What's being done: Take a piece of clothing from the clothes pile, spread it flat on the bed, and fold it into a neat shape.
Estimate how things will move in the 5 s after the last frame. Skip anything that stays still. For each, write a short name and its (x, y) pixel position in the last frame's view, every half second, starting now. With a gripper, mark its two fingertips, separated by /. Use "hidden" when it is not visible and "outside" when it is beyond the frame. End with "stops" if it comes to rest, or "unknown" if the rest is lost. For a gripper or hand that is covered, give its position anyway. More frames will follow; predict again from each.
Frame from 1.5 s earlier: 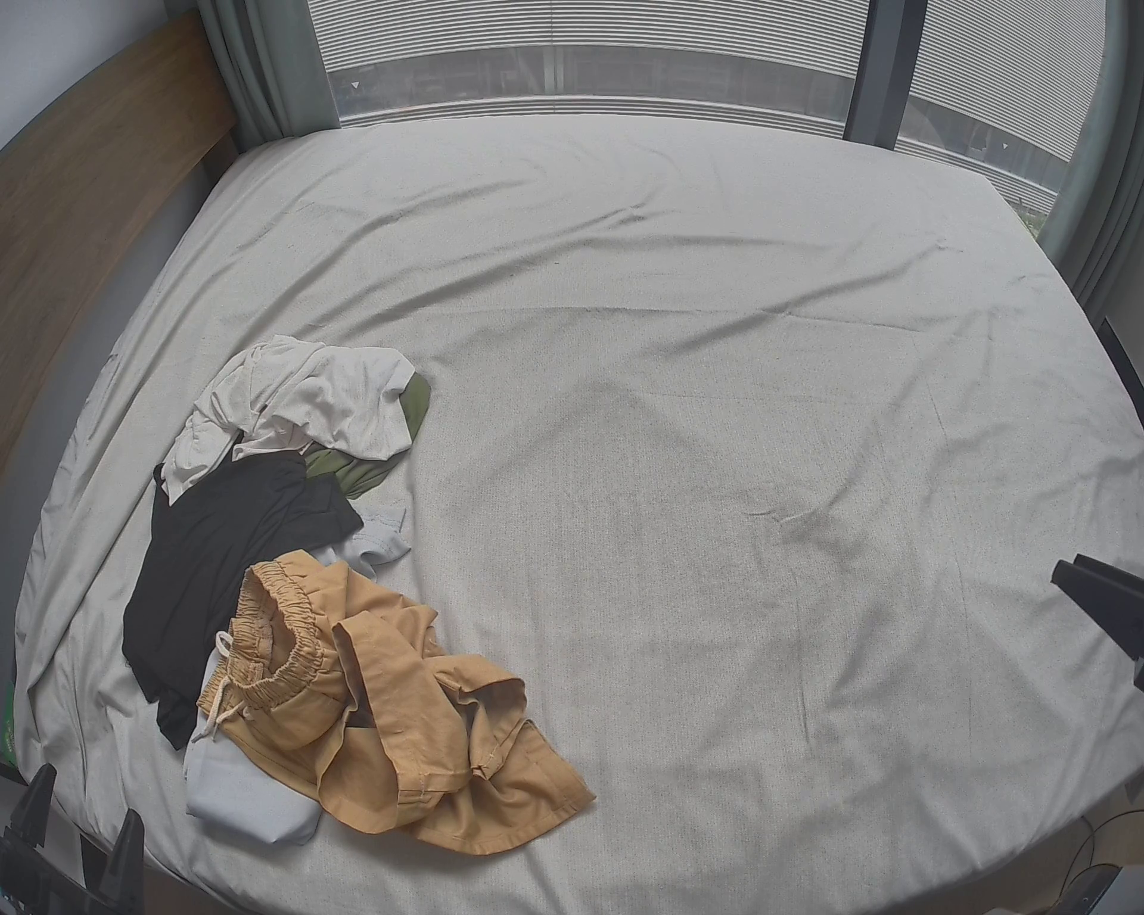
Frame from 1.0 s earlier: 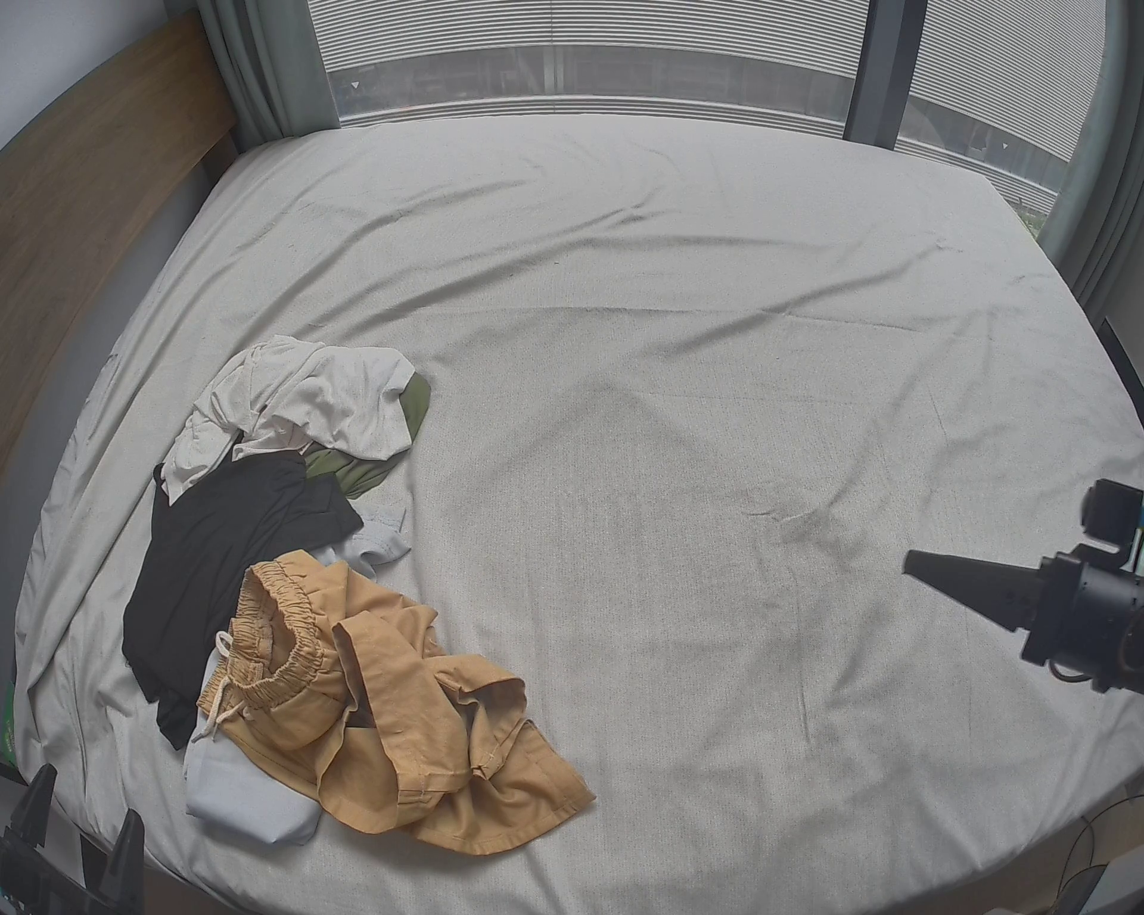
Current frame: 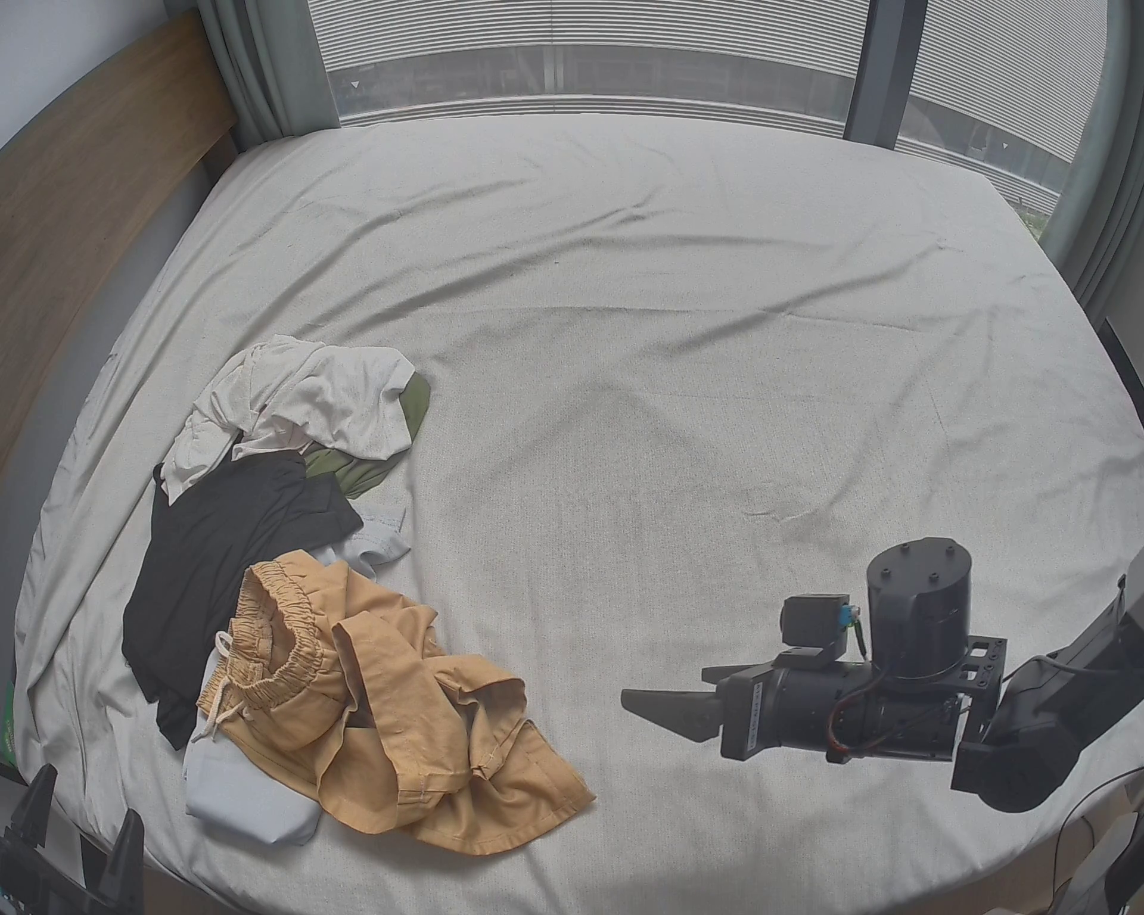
tan drawstring shorts: (383, 711) (383, 711) (383, 711) (383, 711) (383, 711) (404, 708) (426, 705) (454, 708) (486, 716) (519, 723) (556, 727)
robot's right gripper: (619, 694)/(699, 672) (551, 727)/(634, 701) (509, 761)/(590, 734) (482, 793)/(560, 764) (512, 778)/(519, 776) (556, 769)/(560, 768) (630, 750)/(634, 748) (671, 743)/(675, 742) (718, 741)/(722, 740) (756, 737)/(760, 736) (793, 727)/(796, 726)

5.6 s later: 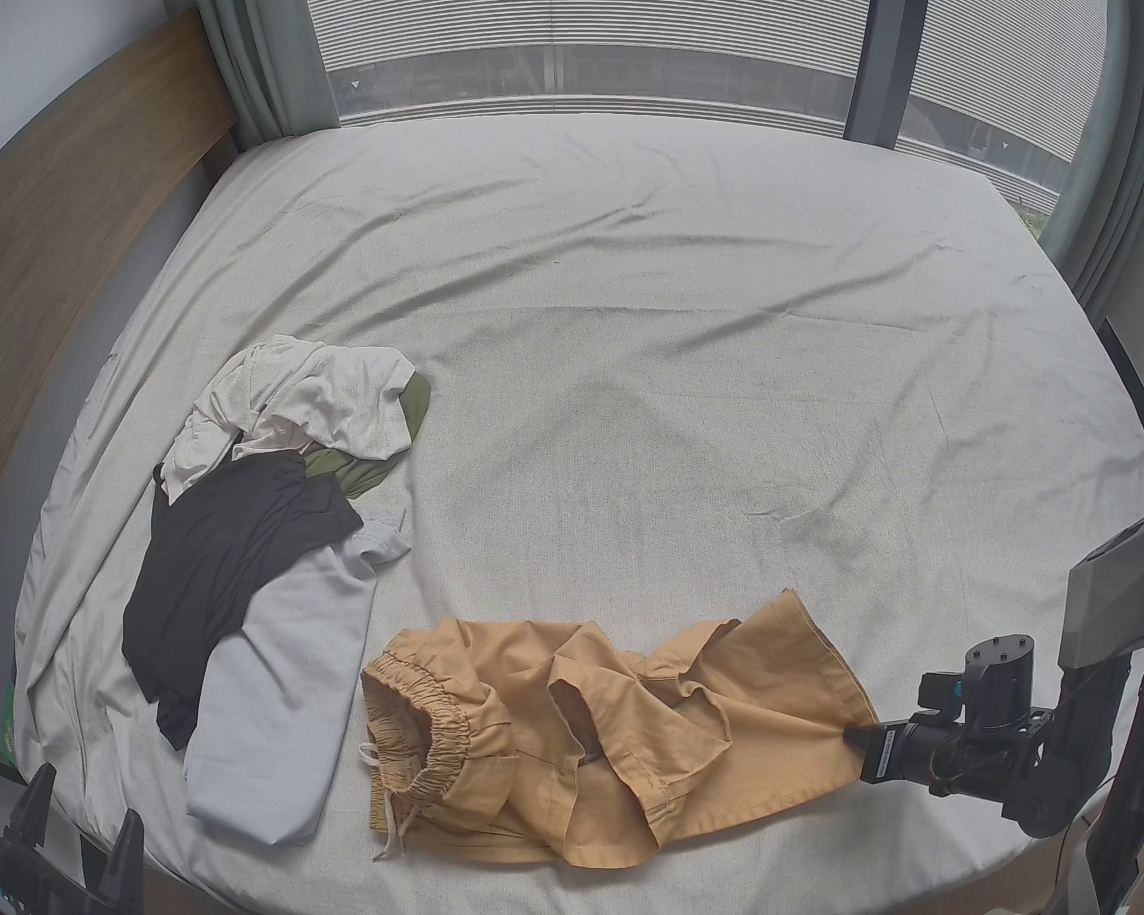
tan drawstring shorts: (613, 734) (627, 736) (640, 738) stops
robot's left gripper: (52, 765)/(131, 811) (52, 765)/(131, 811) (52, 765)/(131, 811) (52, 765)/(131, 811) (56, 765)/(141, 820) (58, 764)/(146, 825) (57, 764)/(146, 824) (51, 758)/(137, 818) outside (26, 556)/(72, 590) (50, 559)/(102, 588)
robot's right gripper: (851, 727)/(854, 727) (870, 727)/(873, 726) (874, 726)/(877, 726) (866, 731)/(895, 729) (881, 650)/(944, 647) (796, 645)/(853, 610) (669, 773)/(724, 704) (626, 825)/(680, 757) (603, 841)/(659, 775) (573, 828)/(631, 767) (578, 787)/(635, 739)

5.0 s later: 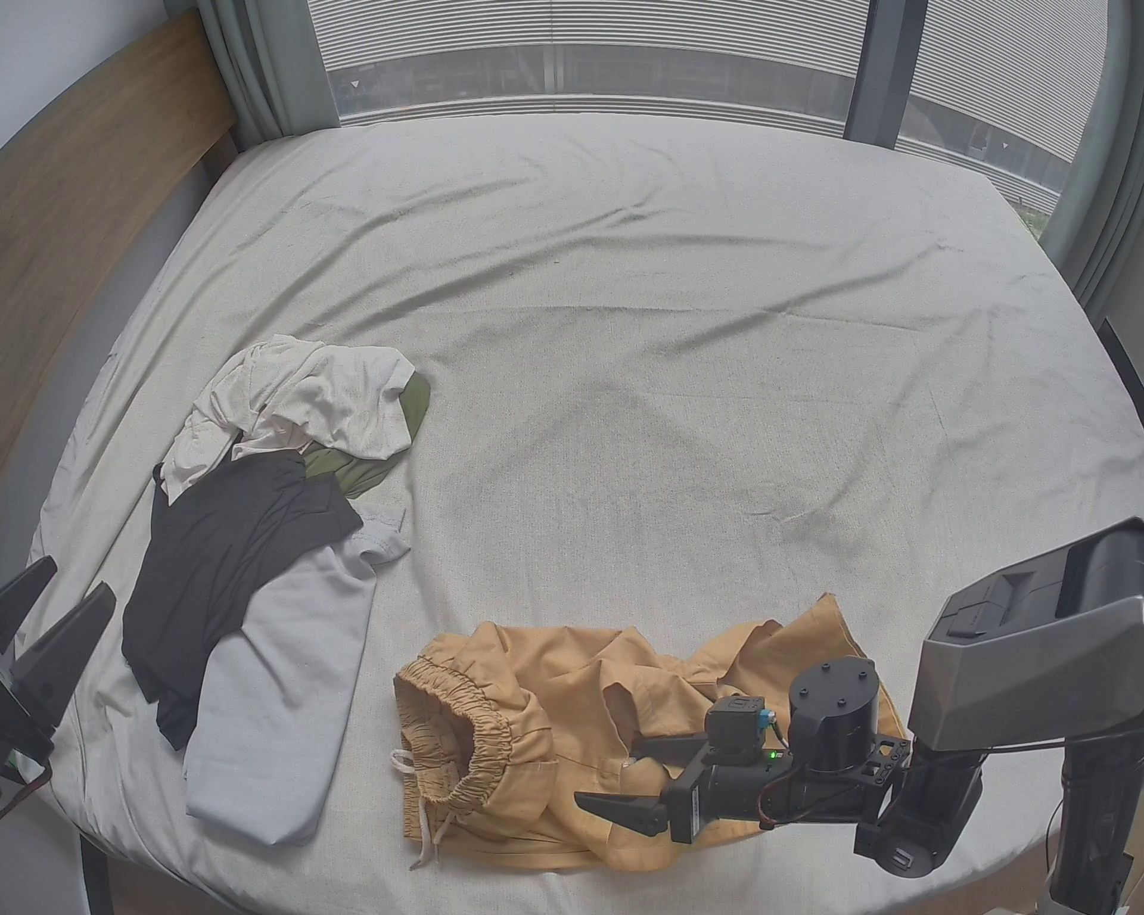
robot's left gripper: (50, 559)/(102, 588) (74, 574)/(123, 598) (142, 595)/(202, 625) (192, 576)/(259, 599) (212, 593)/(282, 618) (211, 596)/(280, 623) (205, 600)/(273, 629) stops
robot's right gripper: (578, 787)/(635, 739) (602, 758)/(605, 756) (681, 717)/(683, 715) (748, 689)/(751, 688) (762, 689)/(764, 688) (696, 732)/(745, 690) (639, 791)/(690, 737) (616, 804)/(668, 749) (586, 784)/(641, 731) (569, 781)/(625, 729) (598, 755)/(600, 753)

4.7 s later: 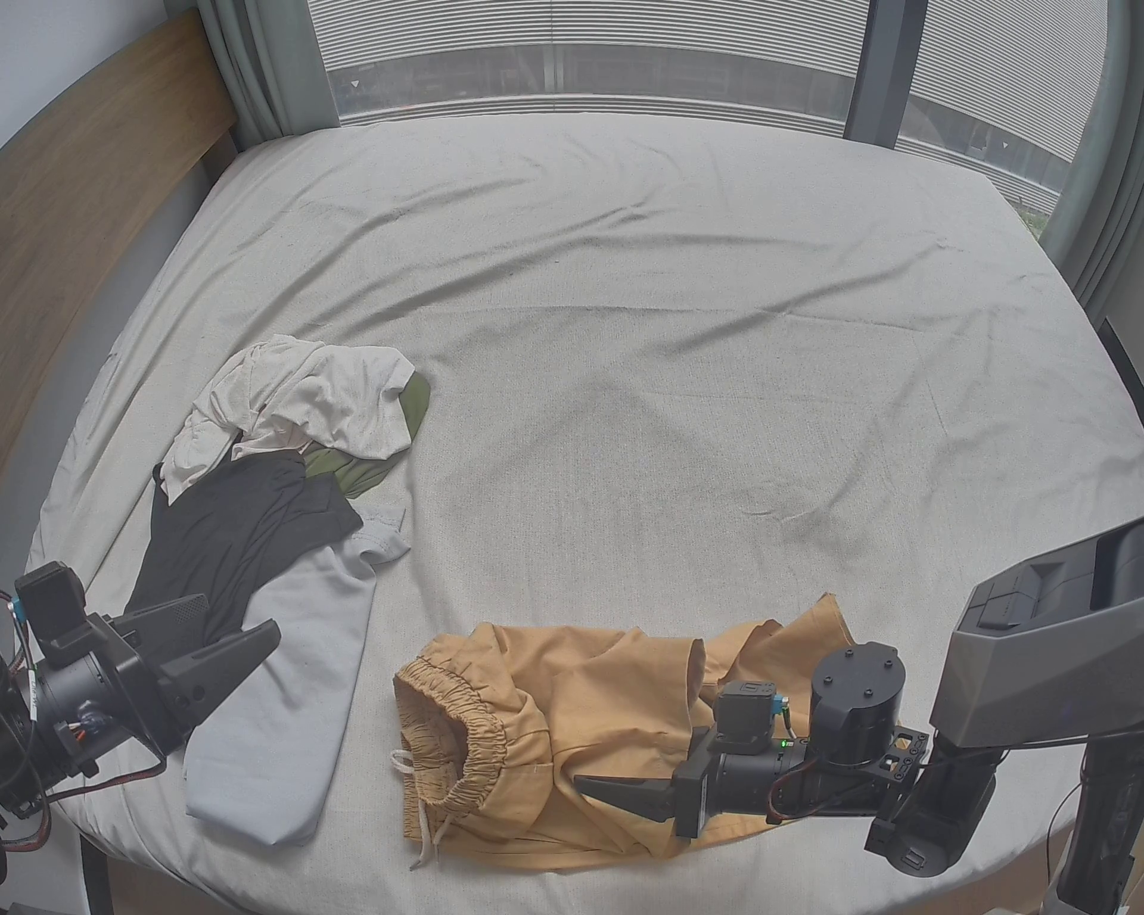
tan drawstring shorts: (645, 740) (645, 740) (646, 740) (647, 738) (647, 736) (647, 736) (648, 735) (650, 734) (651, 732) (648, 720) (643, 704)
robot's left gripper: (202, 598)/(270, 627) (216, 614)/(281, 651) (268, 662)/(332, 698) (356, 644)/(423, 671) (421, 704)/(495, 735) (448, 750)/(524, 785) (494, 734)/(573, 770) (524, 755)/(559, 771) (542, 733)/(547, 735) (517, 600)/(521, 601) (472, 579)/(476, 579)
robot's right gripper: (580, 772)/(617, 738) (606, 749)/(609, 747) (708, 727)/(711, 724) (771, 689)/(773, 687) (799, 681)/(801, 679) (805, 687)/(807, 686) (811, 680)/(813, 678) (814, 676)/(816, 675) (815, 675)/(817, 674) (837, 641)/(839, 639) (846, 608)/(847, 606)

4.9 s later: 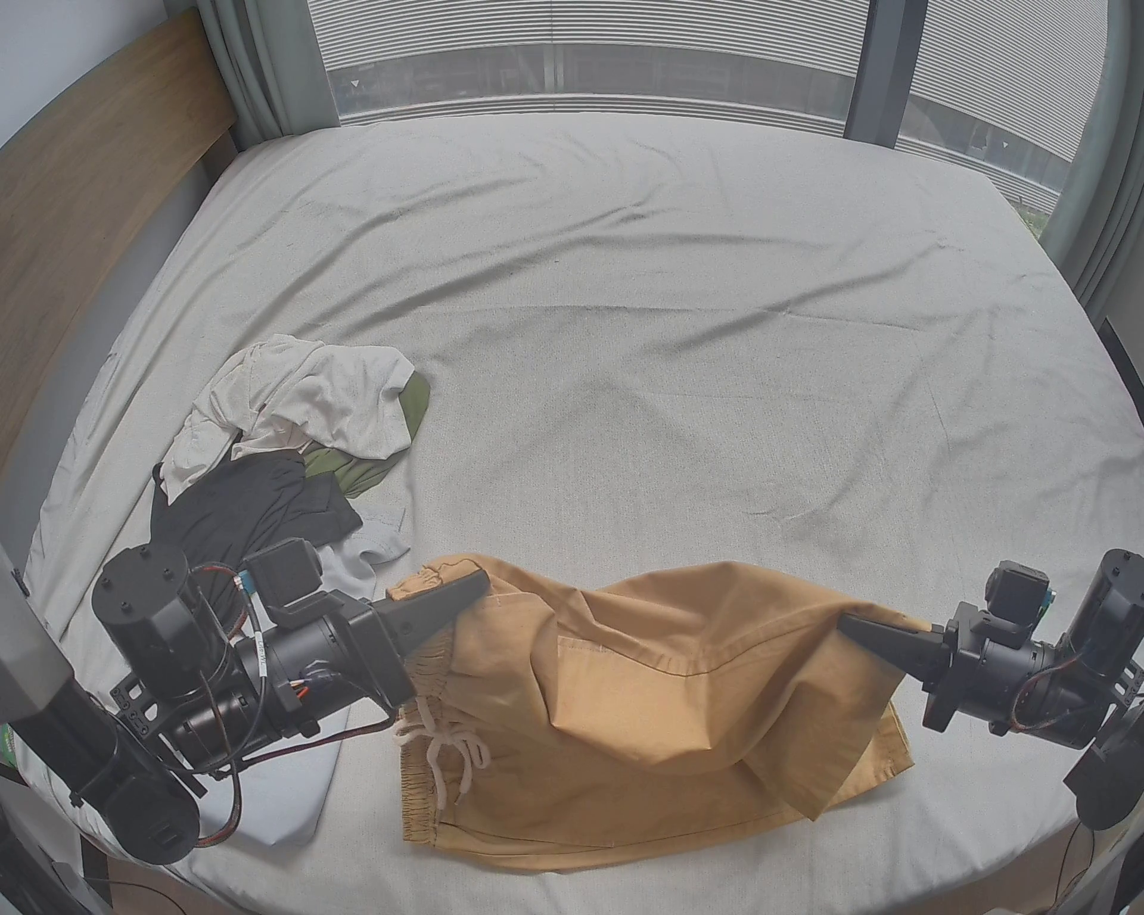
tan drawstring shorts: (643, 706) (643, 694) (643, 683) (647, 667) (654, 646) (653, 631) (644, 615) (639, 604) (640, 598) (640, 590) (639, 585)
robot's left gripper: (477, 579)/(481, 579) (448, 546)/(452, 546) (429, 520)/(432, 520) (433, 477)/(436, 477) (427, 452)/(430, 451) (427, 425)/(430, 424) (415, 427)/(418, 426) (413, 415)/(416, 415) (406, 418)/(408, 417) (383, 403)/(385, 402) (373, 399)/(375, 398)
robot's right gripper: (845, 612)/(846, 610) (858, 583)/(860, 582) (886, 557)/(887, 556) (899, 542)/(900, 541) (916, 522)/(916, 521) (924, 513)/(924, 513) (897, 465)/(897, 465) (897, 457)/(898, 457) (907, 427)/(907, 427) (926, 402)/(927, 403) (941, 391)/(941, 392)

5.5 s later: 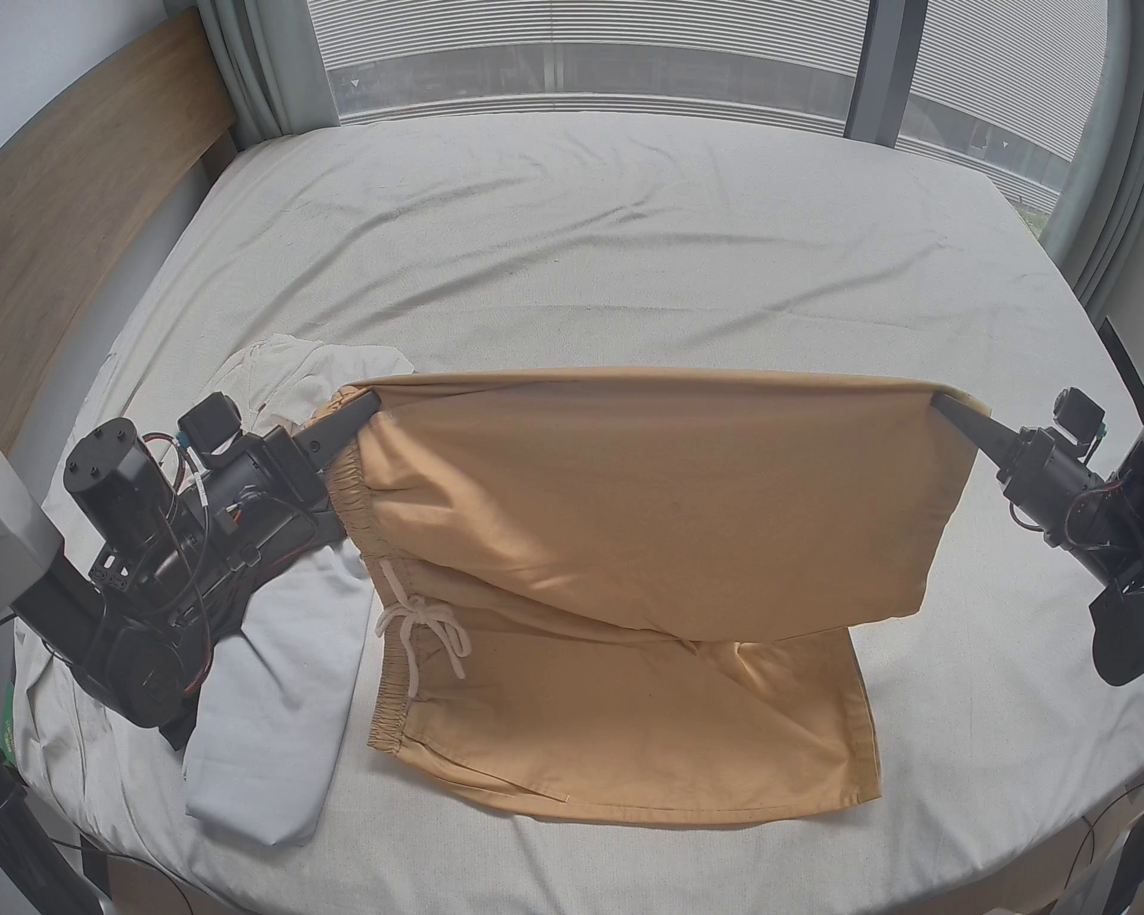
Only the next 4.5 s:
tan drawstring shorts: (638, 583) (635, 573) (630, 567) (628, 576) (623, 587) (620, 599) stops
robot's left gripper: (362, 397)/(365, 396) (374, 377)/(377, 376) (394, 378)/(397, 377) (407, 384)/(410, 382) (390, 386)/(429, 366) (389, 414)/(433, 390) (368, 492)/(416, 462) (348, 535)/(398, 517) (359, 547)/(410, 531) (360, 549)/(412, 534)
robot's right gripper: (944, 391)/(944, 391) (935, 348)/(936, 348) (905, 363)/(906, 363) (882, 367)/(883, 367) (863, 364)/(883, 373) (870, 405)/(892, 411) (877, 448)/(901, 450) (858, 538)/(884, 545) (837, 567)/(860, 588) (817, 591)/(843, 611)

